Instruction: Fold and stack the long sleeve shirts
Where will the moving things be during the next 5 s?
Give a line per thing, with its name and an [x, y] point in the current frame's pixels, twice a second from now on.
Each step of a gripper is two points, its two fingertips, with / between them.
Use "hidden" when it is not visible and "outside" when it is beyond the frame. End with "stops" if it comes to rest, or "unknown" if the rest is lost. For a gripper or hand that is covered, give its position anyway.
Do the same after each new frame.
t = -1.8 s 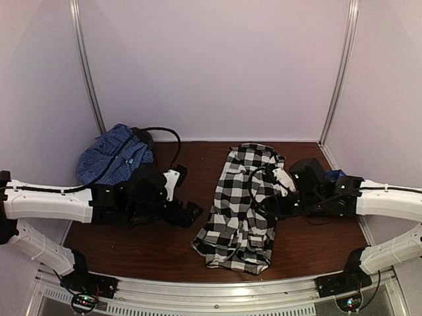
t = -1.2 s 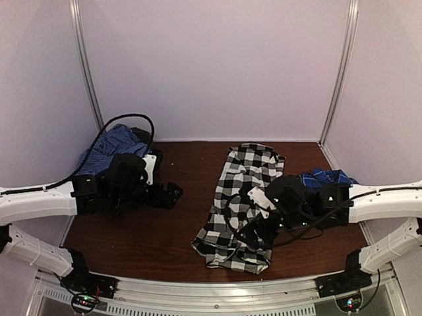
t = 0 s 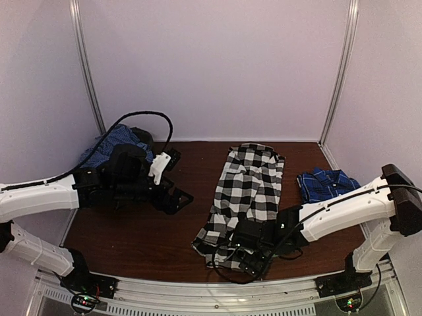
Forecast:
black and white checkered shirt: [243, 211] [243, 211] [245, 214] [246, 212] [246, 212] [243, 216] [238, 225] [236, 224] [236, 219] stops
left gripper: [193, 199]/[185, 193] [193, 219]/[180, 199] [197, 234]/[192, 205] [196, 262]/[208, 241] [205, 262]/[214, 251] [213, 262]/[216, 259] [215, 273]/[218, 269] [214, 255]/[216, 252] [216, 231]/[218, 228] [216, 224]/[218, 222] [216, 224]/[218, 222]
right gripper: [245, 269]/[241, 263] [249, 268]/[247, 264] [257, 265]/[255, 261] [258, 258]/[257, 255] [258, 258]/[257, 254] [257, 263]/[256, 259] [255, 272]/[253, 268] [256, 252]/[254, 249] [263, 220]/[259, 217] [271, 219]/[265, 215] [271, 232]/[267, 227]

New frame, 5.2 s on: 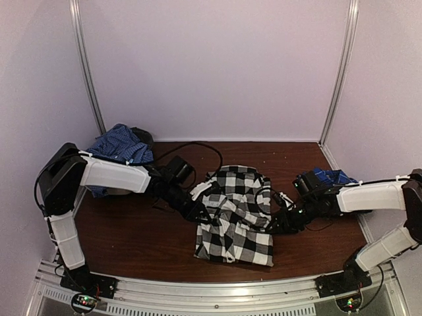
left gripper: [216, 224]/[218, 222] [216, 224]/[218, 222] [215, 219]/[217, 217] [212, 215]/[214, 212] [211, 212]/[213, 209] [216, 218]/[217, 215] [219, 228]/[220, 224] [211, 207]/[211, 203] [199, 198]/[198, 195] [189, 196]/[182, 188] [190, 218]/[182, 195]
right gripper: [268, 233]/[266, 228] [268, 230]/[266, 227] [266, 211]/[265, 208] [266, 209]/[265, 206] [264, 213]/[262, 209] [258, 230]/[255, 225] [256, 239]/[253, 234] [252, 244]/[250, 240] [250, 259]/[245, 250] [248, 266]/[243, 258] [248, 268]/[245, 264]

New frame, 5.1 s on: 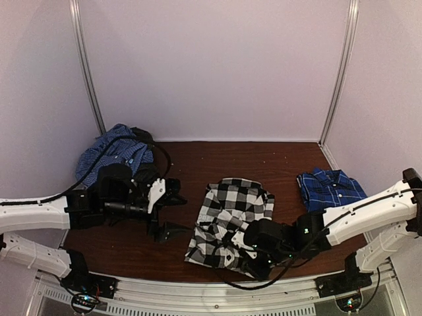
black and white checkered shirt: [232, 228] [231, 234] [230, 237] [231, 237] [231, 234] [229, 235] [224, 240] [222, 247] [225, 247] stops
left gripper: [193, 230]/[187, 201] [196, 266]/[203, 237] [206, 270]/[215, 257] [214, 262]/[217, 257] [215, 248]/[217, 245] [215, 243]/[217, 239] [210, 250]/[212, 247] [210, 236]/[212, 234] [216, 229]/[218, 226] [215, 229]/[217, 224] [206, 213]/[211, 210]
right gripper: [249, 271]/[246, 267] [247, 272]/[245, 269] [246, 274]/[244, 270] [243, 273]/[241, 269] [247, 262]/[245, 259] [246, 260]/[244, 256] [248, 257]/[246, 254] [243, 251]/[242, 248] [253, 240]/[250, 237] [258, 242]/[254, 237] [264, 242]/[261, 236]

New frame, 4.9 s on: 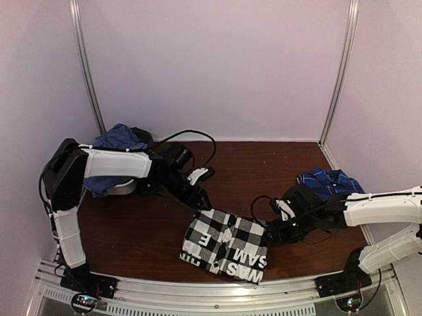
black and white checkered shirt: [226, 246] [226, 247] [226, 248] [226, 248] [227, 248] [228, 249] [228, 249] [227, 250] [227, 251] [248, 235] [292, 180]
left gripper: [206, 211]/[211, 207] [206, 228]/[210, 224] [205, 241]/[209, 236] [208, 237]/[212, 232] [214, 233]/[217, 229] [220, 261]/[225, 254] [223, 272]/[228, 264] [223, 273]/[228, 265] [221, 273]/[227, 265] [216, 258]/[222, 251] [194, 199]/[195, 196]
right gripper: [265, 242]/[262, 236] [256, 243]/[254, 238] [253, 248]/[250, 243] [258, 248]/[255, 244] [255, 232]/[250, 227] [246, 223]/[238, 218] [239, 225]/[229, 220] [237, 232]/[230, 228] [237, 238]/[233, 235] [254, 228]/[250, 225] [295, 179]/[292, 176]

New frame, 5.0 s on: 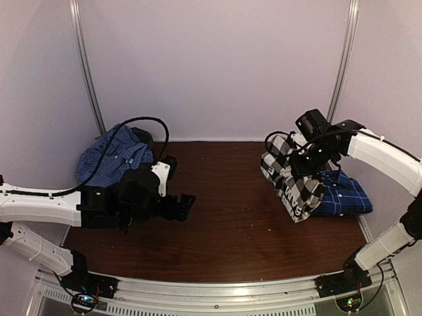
black and white checkered shirt: [292, 178] [288, 196] [277, 213] [265, 223] [265, 223] [265, 223] [265, 223] [253, 221] [240, 218] [233, 215] [233, 215]
left gripper: [194, 199]/[195, 196] [192, 197]/[192, 193] [187, 195]/[188, 191] [181, 191]/[181, 188] [177, 187]/[178, 184] [186, 194]/[187, 191] [200, 208]/[199, 204] [205, 206]/[205, 202] [199, 206]/[198, 202] [194, 212]/[194, 208] [202, 221]/[203, 213]
right gripper: [295, 178]/[293, 175] [286, 198]/[284, 195] [268, 221]/[265, 218] [245, 240]/[240, 235] [248, 236]/[239, 229] [259, 217]/[253, 211] [273, 228]/[269, 222] [256, 245]/[253, 240] [241, 226]/[239, 222] [250, 197]/[248, 192] [261, 209]/[257, 203]

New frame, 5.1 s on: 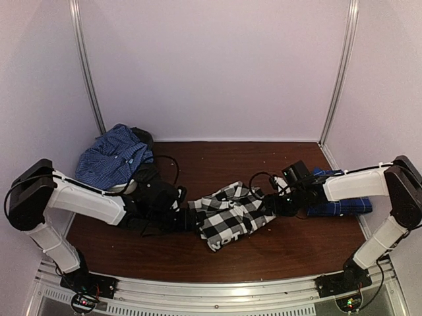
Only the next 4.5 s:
black and white checkered shirt: [233, 215] [233, 216] [233, 217] [232, 218] [228, 219] [219, 228] [219, 228] stops
folded blue plaid shirt: [333, 193] [333, 193] [333, 193] [327, 192] [290, 187] [275, 189] stops
left gripper: [204, 223]/[205, 215] [205, 215]/[205, 211] [200, 205]/[200, 202] [195, 198]/[194, 195] [190, 203]/[189, 200] [185, 209]/[185, 205] [185, 215]/[177, 204] [187, 227]/[181, 215] [188, 232]/[186, 222] [189, 236]/[188, 231]
right gripper: [263, 213]/[258, 207] [272, 213]/[270, 209] [288, 201]/[286, 197] [294, 192]/[292, 188] [255, 191]/[253, 187] [240, 200]/[238, 195] [253, 204]/[251, 195] [248, 224]/[249, 213] [241, 227]/[243, 218] [237, 231]/[237, 226]

